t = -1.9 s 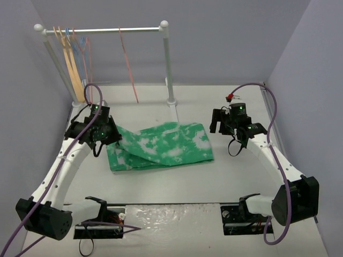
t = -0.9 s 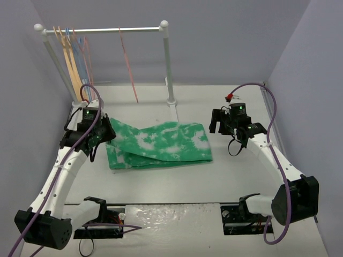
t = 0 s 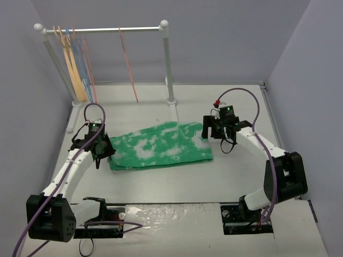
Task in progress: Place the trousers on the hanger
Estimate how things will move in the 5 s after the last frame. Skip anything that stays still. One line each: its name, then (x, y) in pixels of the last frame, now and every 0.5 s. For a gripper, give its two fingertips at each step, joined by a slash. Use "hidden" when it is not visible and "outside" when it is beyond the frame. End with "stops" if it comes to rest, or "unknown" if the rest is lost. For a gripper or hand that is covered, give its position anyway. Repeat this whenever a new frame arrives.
green tie-dye trousers: (161, 147) (161, 147) (161, 147) (164, 151) (165, 153) stops
robot's left gripper: (112, 153)/(113, 153) (97, 154)/(107, 150) (113, 148)/(118, 145) (118, 163)/(121, 161) (115, 160)/(118, 158) (119, 162)/(122, 160) (118, 162)/(121, 160) (118, 159)/(121, 157) (113, 97)/(124, 92) (121, 58)/(136, 55) (119, 50)/(129, 48)
robot's right gripper: (203, 136)/(216, 136) (200, 140)/(213, 140) (195, 130)/(200, 130) (206, 145)/(209, 146) (211, 143)/(212, 143) (205, 137)/(205, 137) (212, 130)/(213, 130) (212, 162)/(212, 162) (209, 127)/(221, 129) (208, 122)/(225, 125) (210, 124)/(227, 127)

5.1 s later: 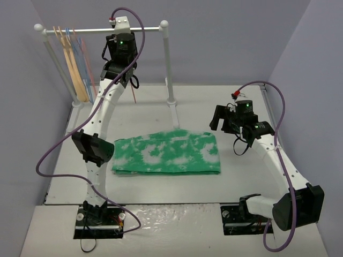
green tie-dye trousers: (167, 154) (167, 154) (167, 154) (167, 154) (167, 154) (167, 154) (167, 154) (167, 153) (166, 152) (162, 149) (157, 149)
pink wire hanger: (128, 64) (127, 65) (124, 63) (118, 71) (117, 100) (140, 139) (155, 145) (166, 143) (175, 141) (178, 139) (174, 140)
robot's left gripper: (119, 50)/(128, 48) (124, 52)/(125, 52) (123, 48)/(123, 48) (113, 44)/(113, 44) (113, 80)/(113, 80) (135, 126)/(135, 126) (152, 134)/(152, 134) (160, 133)/(160, 133) (174, 133)/(174, 133) (171, 130)/(171, 130) (169, 134)/(169, 134)
robot's right gripper: (210, 125)/(227, 127) (211, 125)/(228, 128) (212, 127)/(229, 130) (212, 127)/(229, 130) (214, 133)/(230, 137) (213, 152)/(227, 157) (208, 151)/(218, 154) (213, 154)/(213, 154) (212, 142)/(212, 142) (196, 131)/(196, 131) (173, 132)/(173, 132)

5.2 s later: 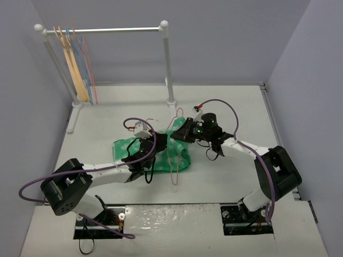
pink wire hanger: (173, 142) (171, 143) (171, 144) (172, 144) (173, 143) (173, 143) (173, 143) (172, 143) (174, 142) (178, 138) (180, 135)
robot's left gripper: (167, 134)/(167, 134) (165, 137)/(165, 137) (165, 136)/(165, 136) (167, 136)/(167, 136) (168, 136)/(168, 136) (169, 134)/(169, 134) (169, 135)/(169, 135) (168, 137)/(168, 137) (173, 132)/(173, 132) (174, 128)/(174, 128) (176, 126)/(176, 126)
robot's right gripper: (171, 137)/(171, 137) (165, 147)/(165, 147) (165, 150)/(165, 150) (166, 147)/(173, 147) (179, 139)/(181, 139) (180, 159)/(180, 159) (173, 161)/(173, 161) (172, 161)/(172, 161) (173, 159)/(173, 159) (180, 142)/(183, 141) (179, 143)/(184, 141)

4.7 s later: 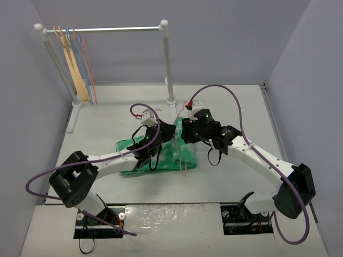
green tie-dye trousers: (159, 150) (159, 150) (159, 151) (159, 151) (160, 151) (160, 150) (160, 150) (160, 150) (161, 150) (161, 150) (159, 140)
pink wire hanger: (180, 135) (180, 135) (180, 135) (179, 135) (179, 135) (182, 135) (183, 134) (183, 133) (185, 132) (186, 131) (188, 115)
robot's left gripper: (176, 126)/(176, 126) (177, 126)/(177, 126) (176, 127)/(176, 127) (175, 128)/(175, 128) (176, 129)/(176, 129) (175, 132)/(178, 131) (168, 132)/(177, 131) (158, 139)/(165, 138) (170, 140)/(176, 139) (178, 140)/(180, 139) (182, 113)/(182, 113)
robot's right gripper: (181, 137)/(186, 136) (177, 144)/(182, 142) (174, 145)/(178, 144) (173, 147)/(175, 146) (175, 149)/(175, 149) (179, 148)/(179, 148) (180, 146)/(180, 146) (181, 145)/(181, 145) (182, 143)/(182, 143) (183, 143)/(183, 143) (189, 128)/(189, 128)

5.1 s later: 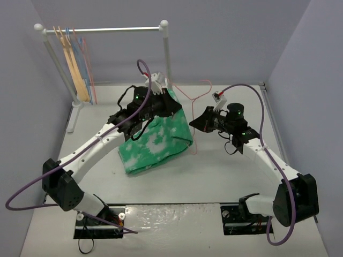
green tie-dye trousers: (158, 136) (163, 129) (166, 126) (175, 122) (174, 126) (171, 132) (170, 133) (178, 134) (191, 135) (191, 138) (187, 141)
pink wire hanger: (189, 109) (188, 106) (189, 108) (189, 109) (191, 109) (194, 109) (195, 107) (195, 106) (194, 107) (188, 113) (183, 119)
robot's left gripper: (181, 106)/(181, 106) (177, 98)/(177, 98) (178, 96)/(178, 96) (181, 88)/(181, 88) (174, 98)/(174, 98) (155, 122)/(155, 122) (143, 139)/(143, 139) (148, 150)/(149, 149) (145, 136)/(154, 132) (161, 96)/(169, 89) (168, 111)/(179, 105)
robot's right gripper: (189, 124)/(189, 124) (190, 120)/(190, 120) (191, 122)/(191, 122) (192, 121)/(192, 121) (195, 118)/(195, 118) (200, 119)/(200, 119) (203, 117)/(203, 117) (201, 117)/(201, 117) (202, 108)/(202, 108) (187, 118)/(187, 118) (181, 120)/(181, 120)

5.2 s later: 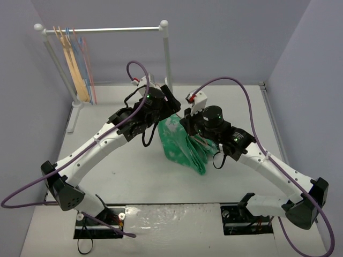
green tie-dye trousers: (187, 141) (187, 142) (186, 143) (185, 143) (186, 142) (182, 142) (178, 141) (164, 139) (124, 121) (119, 100) (117, 88)
pink wire hanger: (182, 120) (182, 120) (181, 121) (180, 122) (178, 120) (169, 121) (159, 124) (147, 124) (123, 115) (116, 87) (111, 72)
robot's left gripper: (168, 109)/(179, 104) (167, 111)/(177, 108) (171, 109)/(172, 109) (168, 111)/(172, 110) (168, 109)/(170, 109) (165, 108)/(166, 108) (156, 111)/(156, 111) (143, 108)/(143, 108) (126, 92)/(126, 92) (116, 54)/(116, 54) (122, 50)/(122, 50)
robot's right gripper: (179, 121)/(179, 121) (179, 123)/(179, 123) (178, 124)/(178, 124) (177, 125)/(177, 125) (175, 126)/(175, 126) (167, 131)/(172, 128) (155, 140)/(169, 129) (171, 135)/(188, 124) (188, 124)/(207, 117) (190, 123)/(209, 115) (193, 121)/(212, 114)

